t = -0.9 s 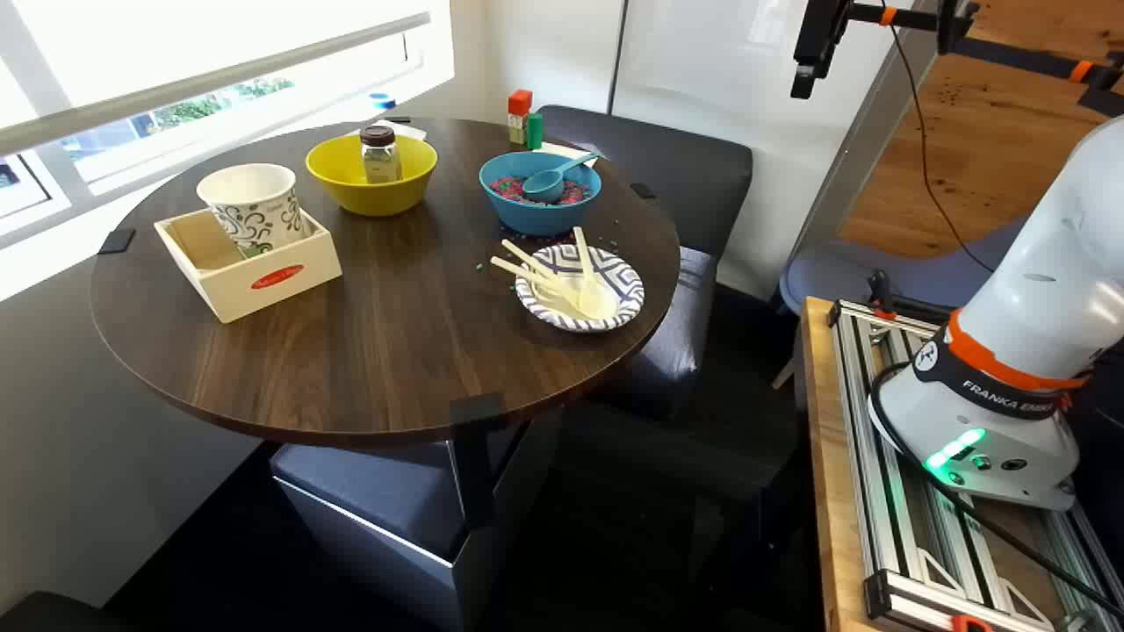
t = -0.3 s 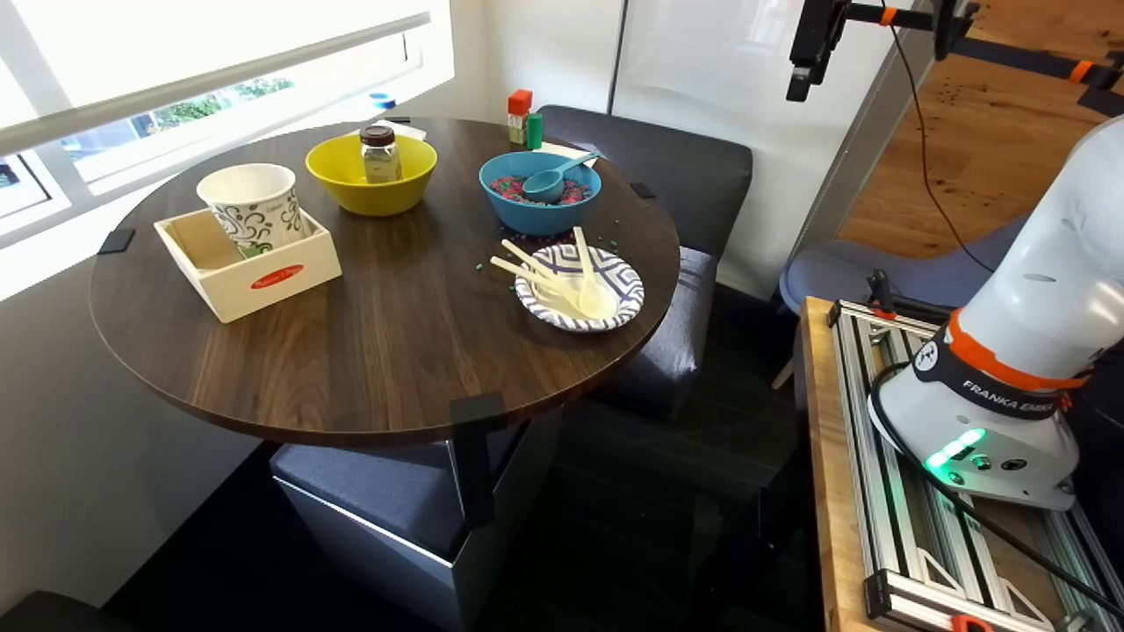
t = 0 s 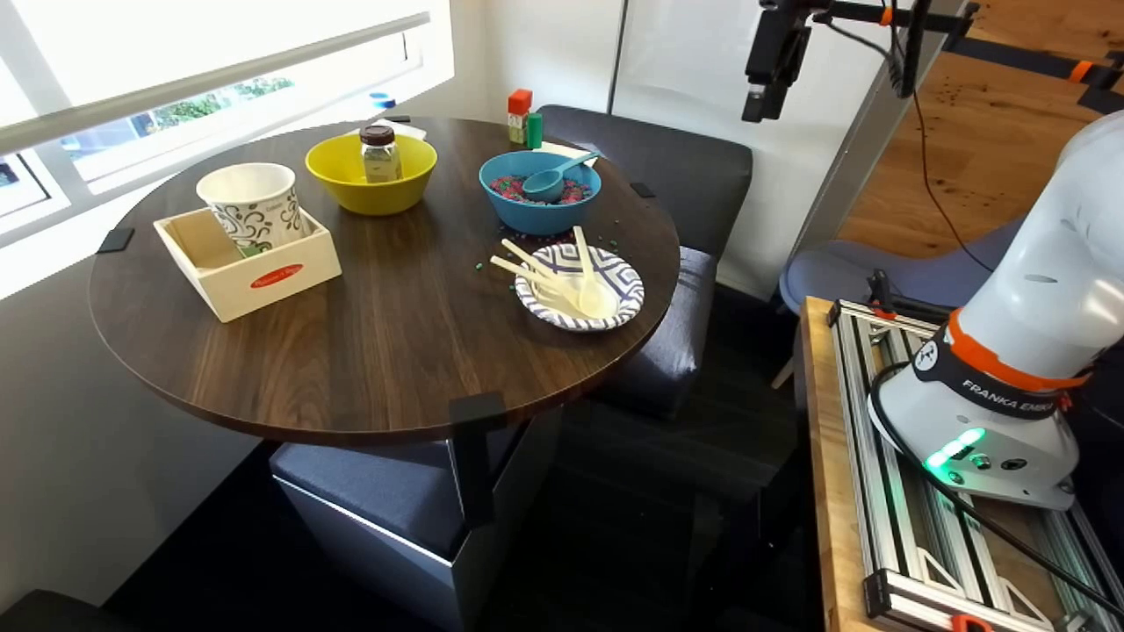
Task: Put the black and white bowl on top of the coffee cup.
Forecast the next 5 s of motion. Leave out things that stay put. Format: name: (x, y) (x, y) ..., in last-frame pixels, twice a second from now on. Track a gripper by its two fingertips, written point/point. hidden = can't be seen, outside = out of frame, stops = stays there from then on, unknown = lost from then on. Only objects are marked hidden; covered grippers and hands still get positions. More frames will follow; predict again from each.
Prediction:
black and white patterned bowl with plastic cutlery: (580, 288) (580, 288) (580, 288) (580, 288) (580, 288) (580, 288) (580, 288) (579, 288) (576, 286) (578, 262) (507, 191)
gripper: (769, 118)/(753, 123) (676, 179)/(651, 161) (666, 202)/(639, 185) (637, 226)/(602, 199) (622, 251)/(605, 241) (626, 260)/(609, 255) (617, 265)/(610, 264) (611, 266)/(605, 266) (608, 266)/(607, 266) (613, 237)/(612, 237) (552, 168)/(551, 166)

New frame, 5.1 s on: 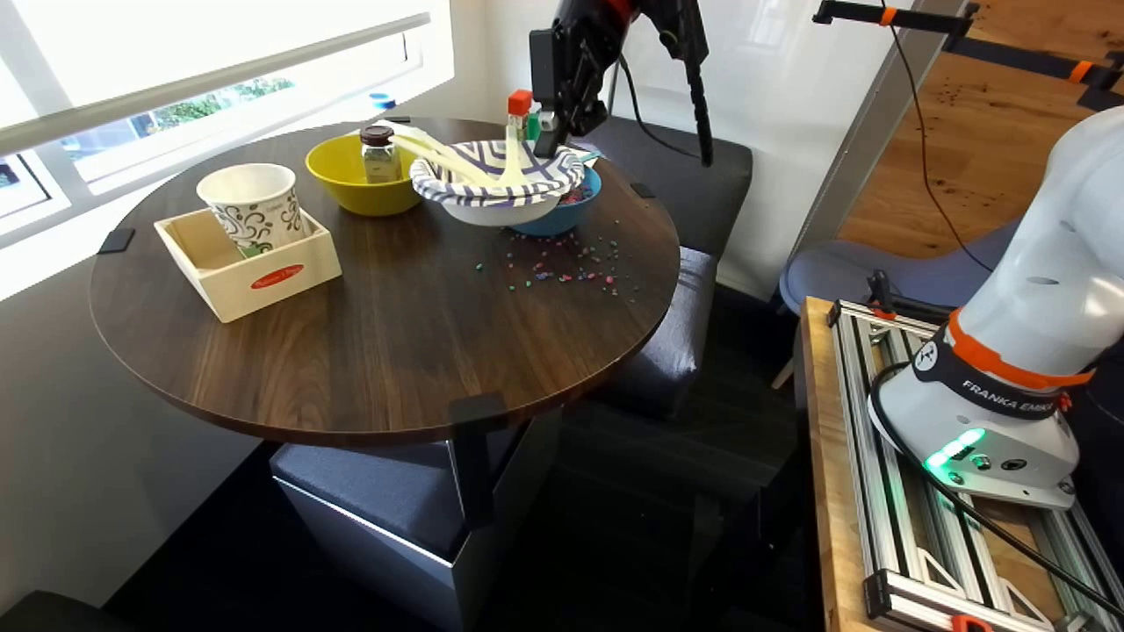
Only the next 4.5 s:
black and white patterned bowl with plastic cutlery: (497, 181) (411, 132) (283, 91) (221, 102) (204, 116) (210, 133) (216, 149) (224, 154) stops
gripper: (550, 165)/(548, 163) (476, 127)/(473, 125) (367, 93)/(363, 91) (306, 96)/(302, 94) (288, 131)/(285, 129) (298, 142)/(294, 140) (297, 144)/(294, 142) (308, 152)/(302, 149) (344, 169)/(290, 141) (426, 144)/(352, 101)

